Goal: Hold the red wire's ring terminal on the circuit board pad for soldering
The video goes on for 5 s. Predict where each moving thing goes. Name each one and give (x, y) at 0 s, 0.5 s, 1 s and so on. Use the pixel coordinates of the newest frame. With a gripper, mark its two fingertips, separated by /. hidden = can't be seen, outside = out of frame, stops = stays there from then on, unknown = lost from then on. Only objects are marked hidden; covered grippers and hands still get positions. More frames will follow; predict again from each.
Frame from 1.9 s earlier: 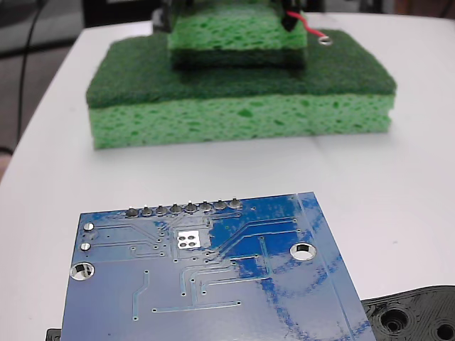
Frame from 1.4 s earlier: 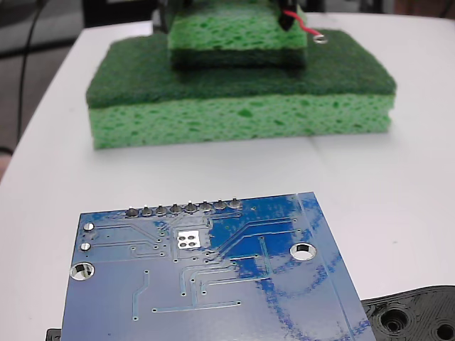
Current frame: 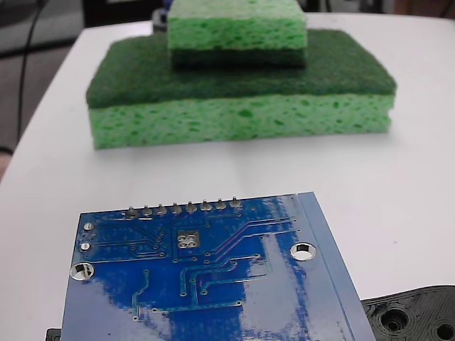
red wire with ring terminal: hidden (180, 31) (199, 120) (185, 156) (178, 179) (178, 183) (175, 188) (176, 189) (176, 189) (173, 190) (170, 191)
soldering iron: hidden hidden hidden hidden hidden hidden hidden hidden hidden (318, 186) (318, 197)
black robot gripper: outside (181, 0)/(16, 36) (191, 74)/(14, 99) (181, 106)/(12, 125) (175, 127)/(12, 142) (175, 133)/(14, 147) (173, 140)/(15, 153) (173, 141)/(15, 154) (173, 141)/(15, 154) (172, 142)/(14, 155) (170, 143)/(13, 156)

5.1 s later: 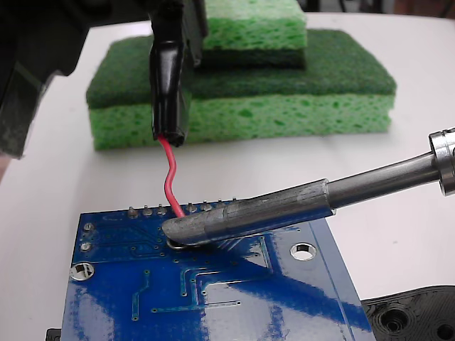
red wire with ring terminal: (170, 192) (168, 193) (168, 193) (168, 193) (214, 114) (314, 48) hidden hidden (291, 26) stops
soldering iron: (318, 198) (317, 200) (317, 201) (415, 158) hidden hidden hidden hidden hidden hidden hidden
black robot gripper: (170, 143)/(13, 156) (171, 143)/(13, 157) (171, 143)/(14, 156) (171, 143)/(14, 156) (205, 76)/(36, 97) (285, 28)/(112, 37) outside outside (275, 28)/(158, 31) stops

